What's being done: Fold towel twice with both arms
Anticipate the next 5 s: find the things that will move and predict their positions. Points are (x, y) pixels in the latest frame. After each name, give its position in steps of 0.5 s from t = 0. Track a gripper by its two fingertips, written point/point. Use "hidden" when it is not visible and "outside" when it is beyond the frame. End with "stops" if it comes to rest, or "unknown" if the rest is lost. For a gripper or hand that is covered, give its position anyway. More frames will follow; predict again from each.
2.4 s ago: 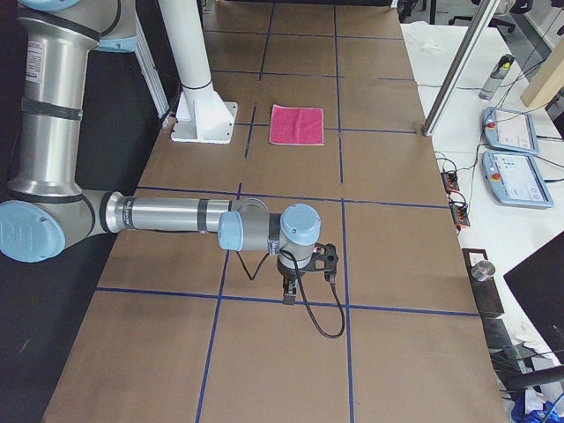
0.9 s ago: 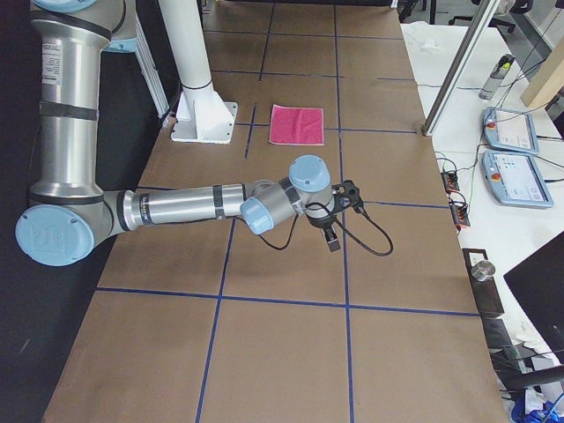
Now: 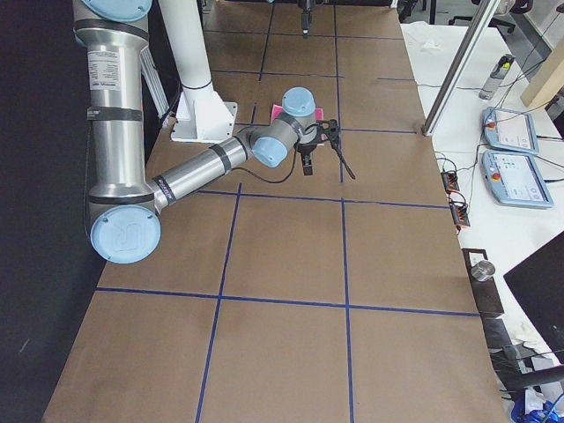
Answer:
robot's left gripper: (309, 34)/(306, 40) (284, 68)/(285, 74) (273, 86)/(274, 93) (271, 96)/(272, 103) (273, 99)/(275, 106) (277, 102)/(279, 108) (279, 109)/(280, 111) stops
robot's right gripper: (307, 150)/(309, 173) (295, 135)/(292, 155) (285, 123)/(280, 139) (280, 123)/(276, 138) stops

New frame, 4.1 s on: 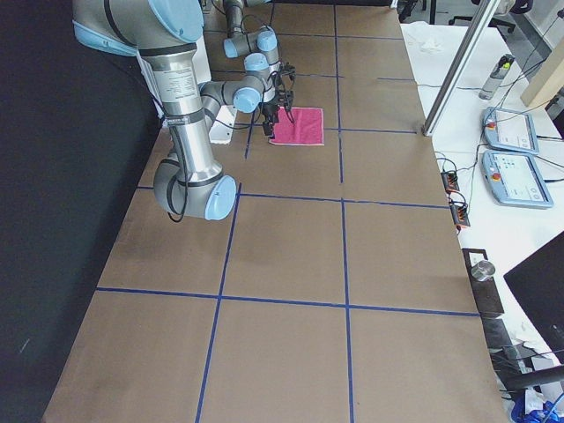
robot's right gripper: (277, 124)/(273, 138) (277, 124)/(273, 139) (276, 124)/(272, 139) (278, 127)/(273, 140) (275, 133)/(270, 143) (272, 137)/(268, 145) stops

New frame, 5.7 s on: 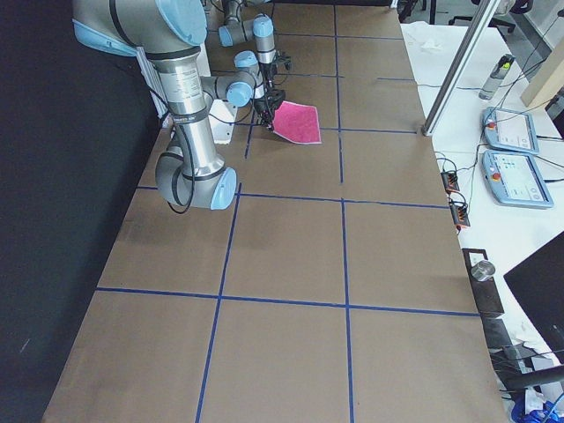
robot's left gripper: (274, 102)/(274, 102) (267, 88)/(267, 88) (273, 89)/(273, 89) (279, 93)/(279, 93) (287, 97)/(287, 97) (293, 98)/(293, 99) (310, 89)/(311, 98) (307, 85)/(308, 96) (294, 88)/(295, 98) (284, 100)/(285, 106) (284, 104)/(286, 110)
robot's right gripper: (272, 130)/(272, 131) (268, 118)/(268, 118) (278, 119)/(278, 119) (294, 124)/(294, 124) (300, 127)/(300, 127) (304, 130)/(304, 130) (322, 127)/(320, 131) (332, 119)/(329, 133) (340, 131)/(341, 148) (341, 143)/(345, 161) (341, 145)/(345, 163)

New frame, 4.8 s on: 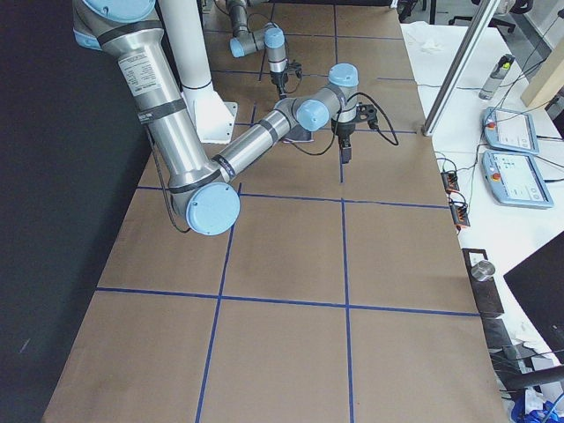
robot's left gripper: (284, 103)/(285, 110) (284, 105)/(286, 111) (285, 107)/(285, 110) (287, 107)/(287, 108) (291, 109)/(291, 110) (297, 124)/(297, 125) (300, 131)/(300, 131) (300, 131)/(300, 131) (293, 133)/(293, 133) (287, 128)/(286, 134) (290, 108)/(288, 120)
robot's right gripper: (341, 144)/(345, 163) (341, 145)/(345, 163) (341, 145)/(345, 163) (341, 146)/(345, 164) (341, 154)/(345, 173) (341, 168)/(347, 188) (341, 173)/(347, 193) stops

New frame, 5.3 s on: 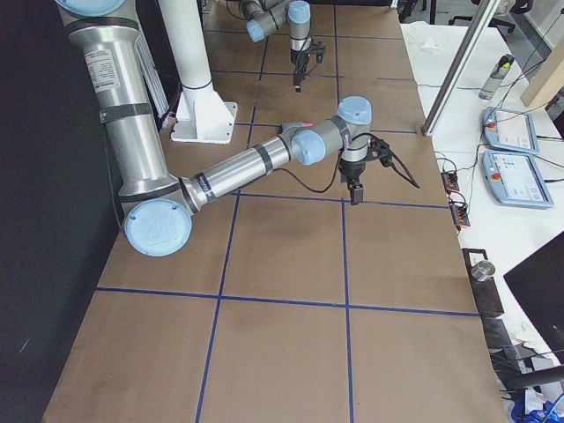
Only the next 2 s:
robot's left gripper: (303, 83)/(299, 94) (317, 40)/(311, 50) (314, 5)/(310, 12) outside outside
robot's right gripper: (346, 182)/(353, 204) (332, 223)/(342, 248) (298, 262)/(302, 291) (284, 273)/(286, 303) (281, 270)/(283, 300)

